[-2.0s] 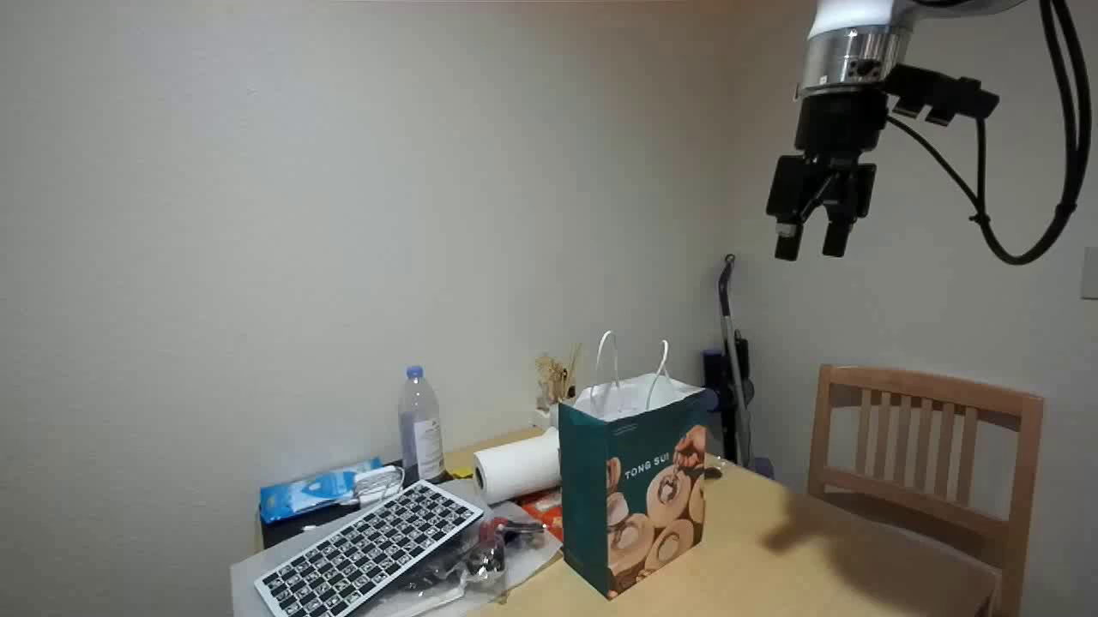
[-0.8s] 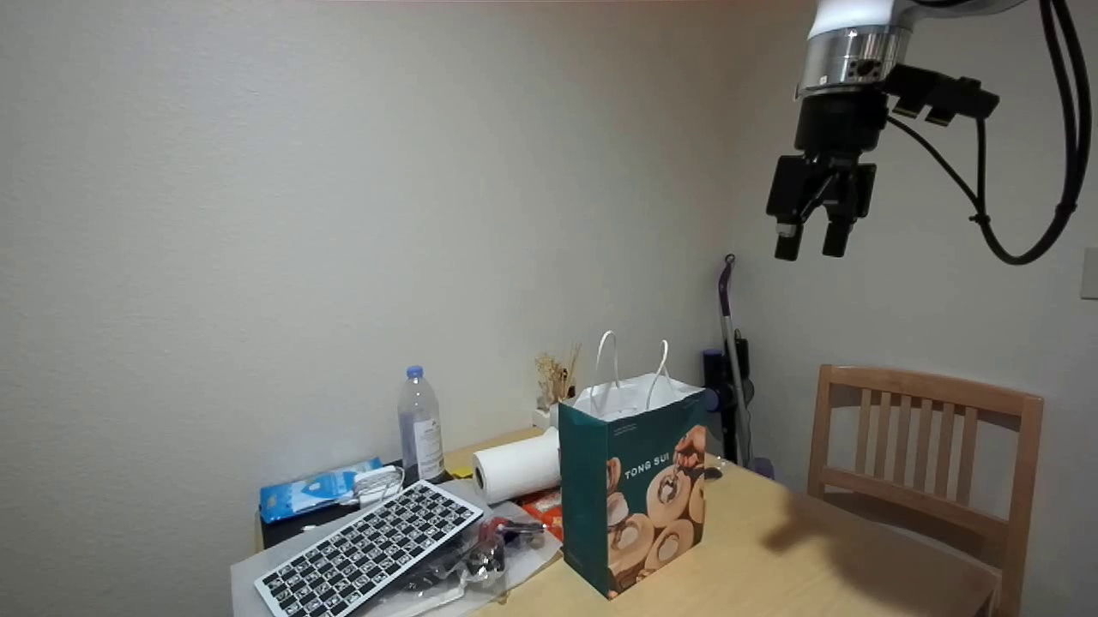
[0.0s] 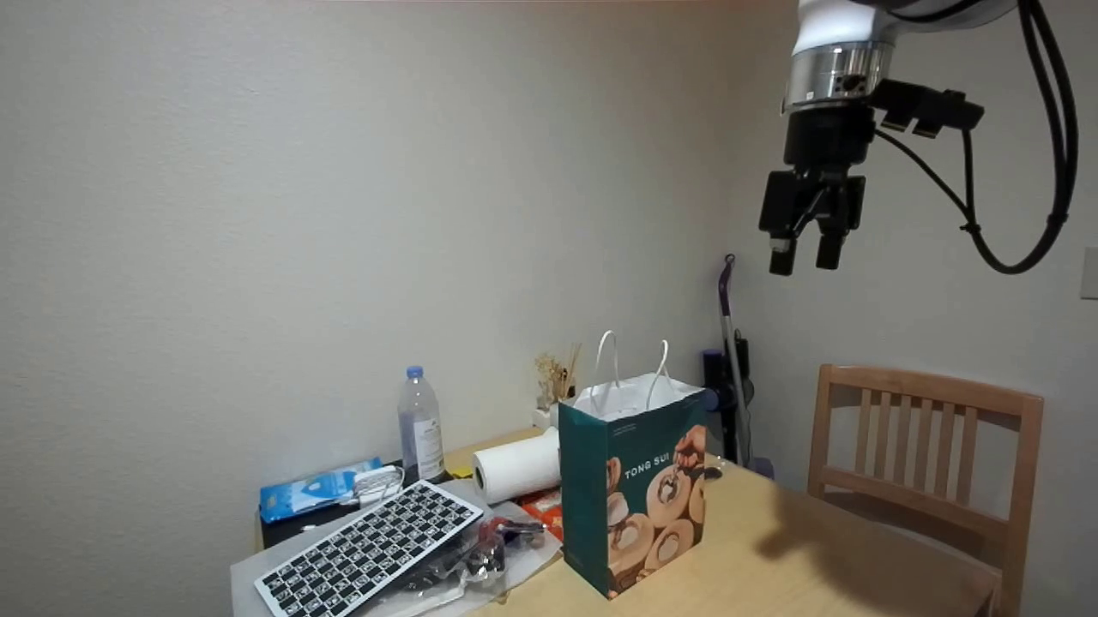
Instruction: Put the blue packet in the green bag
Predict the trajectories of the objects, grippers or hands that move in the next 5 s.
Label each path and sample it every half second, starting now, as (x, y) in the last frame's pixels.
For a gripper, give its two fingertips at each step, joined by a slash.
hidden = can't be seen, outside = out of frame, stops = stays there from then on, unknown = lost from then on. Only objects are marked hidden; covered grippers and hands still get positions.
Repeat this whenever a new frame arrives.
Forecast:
gripper: (827, 269)/(783, 275) (826, 270)/(782, 277) (819, 336)/(783, 356) (818, 352)/(783, 375) (752, 418)/(701, 444) (709, 460)/(647, 488) (689, 475)/(620, 497) (642, 558)/(567, 585) (619, 587)/outside outside outside

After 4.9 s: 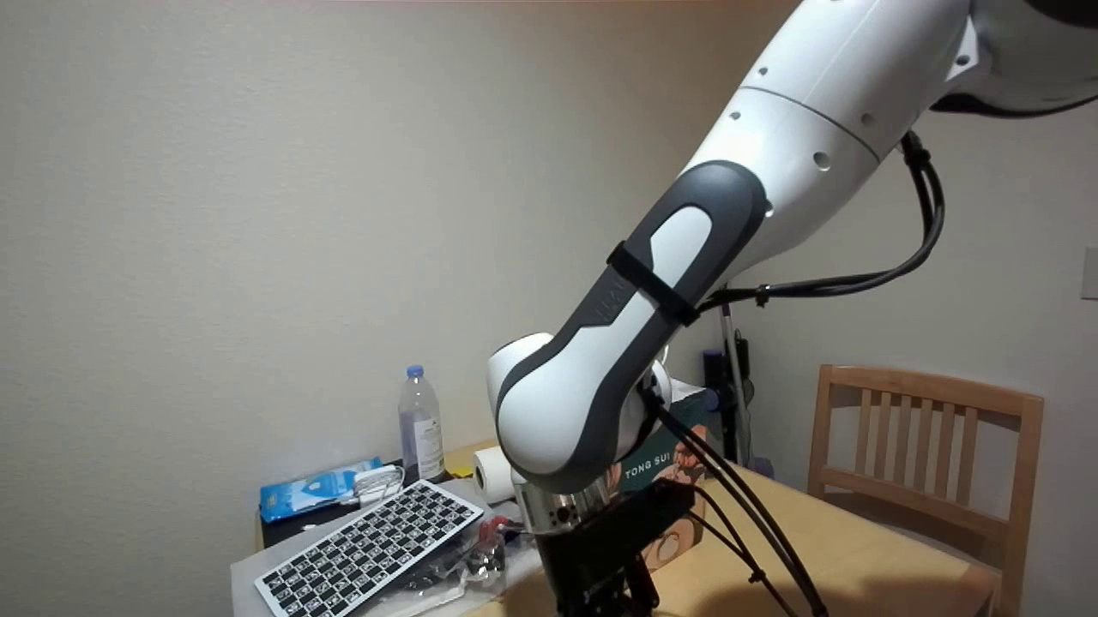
gripper: outside outside outside outside outside outside outside outside (510, 518)/(508, 520) (521, 495)/(520, 497) (543, 508)/(521, 527)

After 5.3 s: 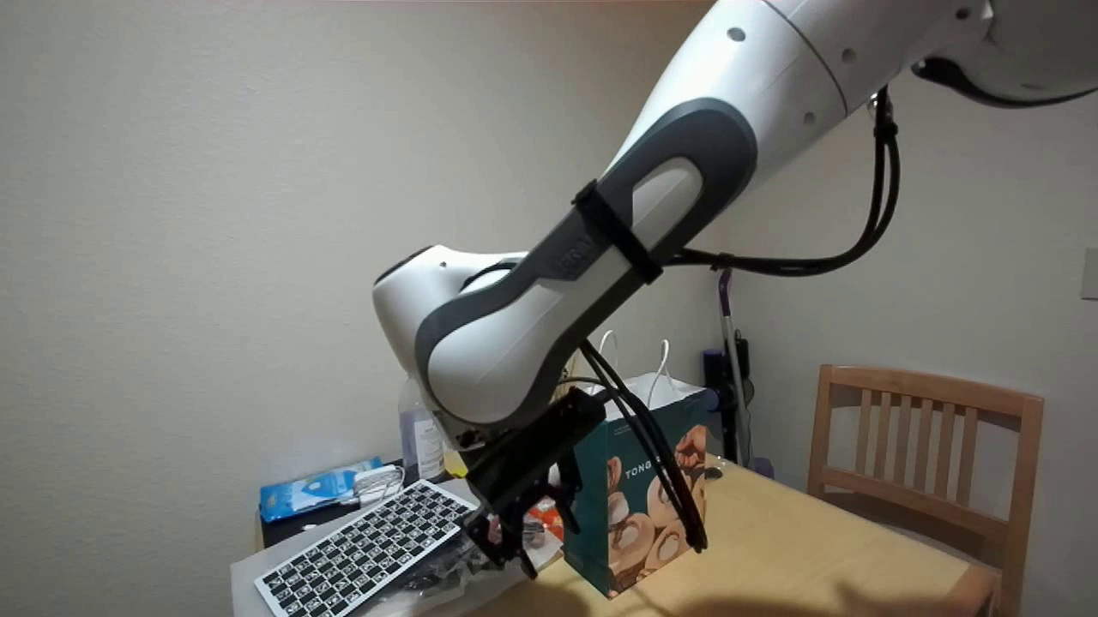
gripper: (572, 529)/(534, 567) (581, 526)/(527, 582) (577, 591)/outside (579, 612)/outside outside outside outside (561, 590)/outside (566, 573)/outside (564, 615)/outside outside

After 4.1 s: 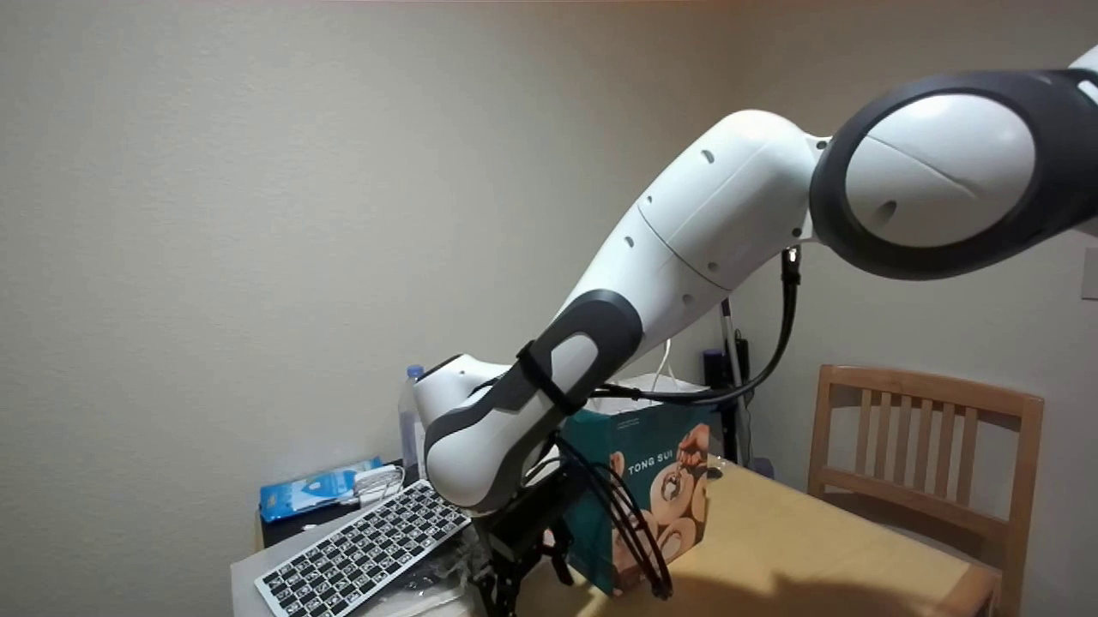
blue packet: hidden hidden hidden hidden hidden (486, 507) (505, 468) (534, 409) (563, 350) (621, 343) (656, 451)
gripper: (567, 582)/outside outside outside (524, 597)/(521, 600) (478, 492)/(475, 494) (488, 500)/(485, 502) (509, 373)/(506, 374) (557, 335)/(555, 337) (569, 320)/(566, 322) (623, 311)/(620, 312) (649, 346)/(639, 349)

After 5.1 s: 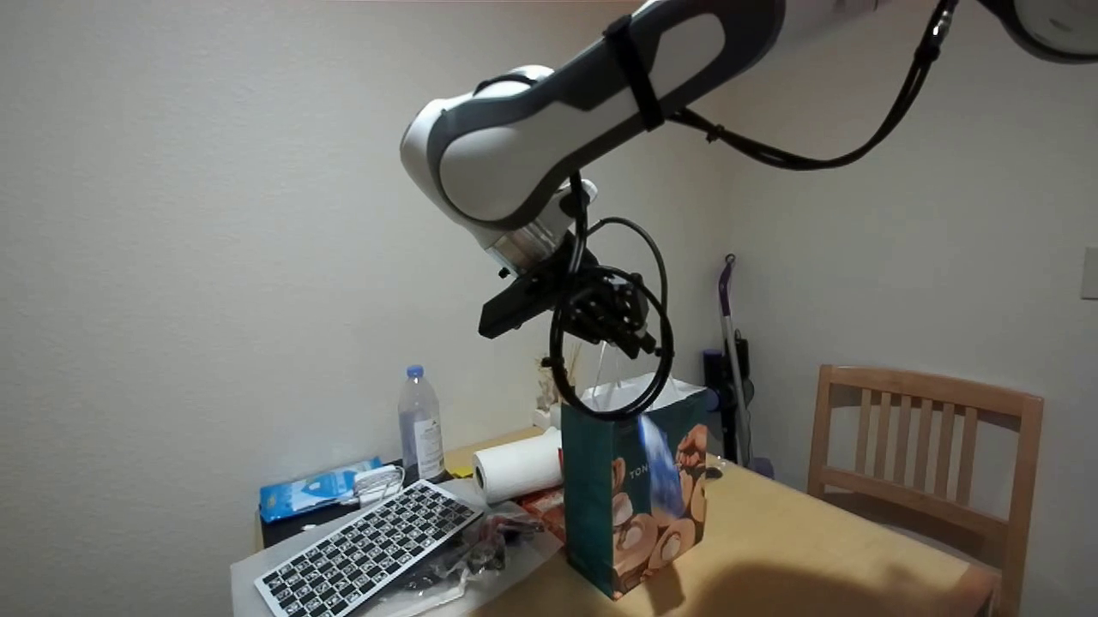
gripper: (652, 346)/(639, 350) (660, 340)/(622, 353) (659, 344)/(608, 363) (626, 465)/(564, 490) (650, 481)/(588, 509) (634, 605)/outside outside outside outside outside outside

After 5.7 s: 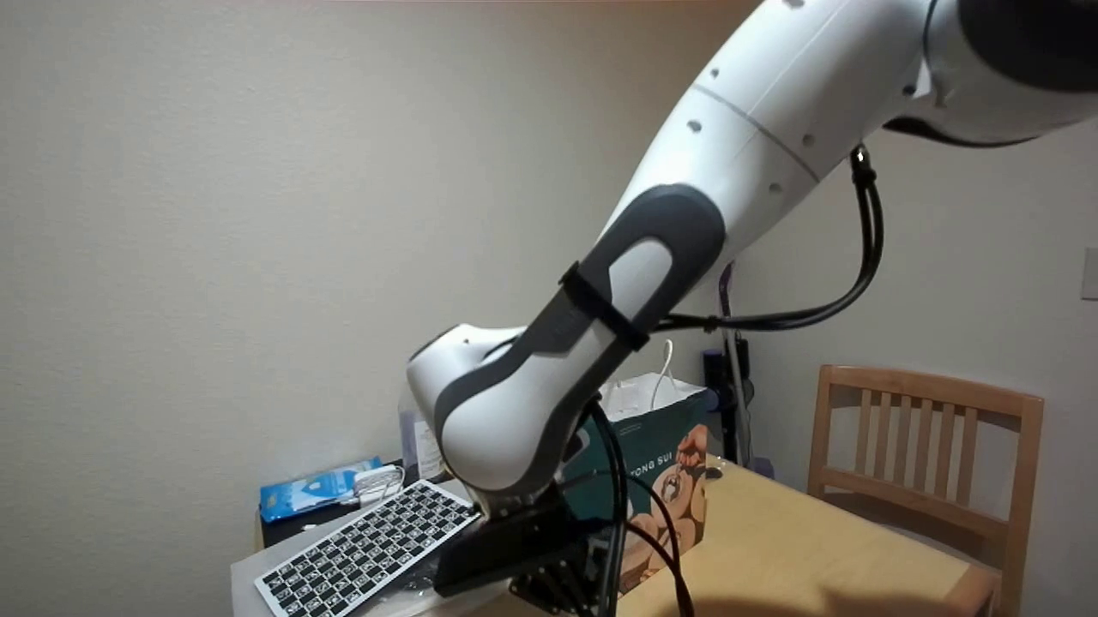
blue packet: hidden (570, 566) (576, 510) (562, 420) (536, 587) (528, 605) stops
gripper: outside (566, 531)/(565, 531) (562, 490)/(561, 490) (561, 330)/(560, 330) (573, 304)/(573, 304) (560, 325)/(544, 323) (547, 380)/(503, 375) (545, 401)/(492, 398) (529, 558)/(471, 567) (538, 572)/(484, 587) (548, 578)/(499, 594)

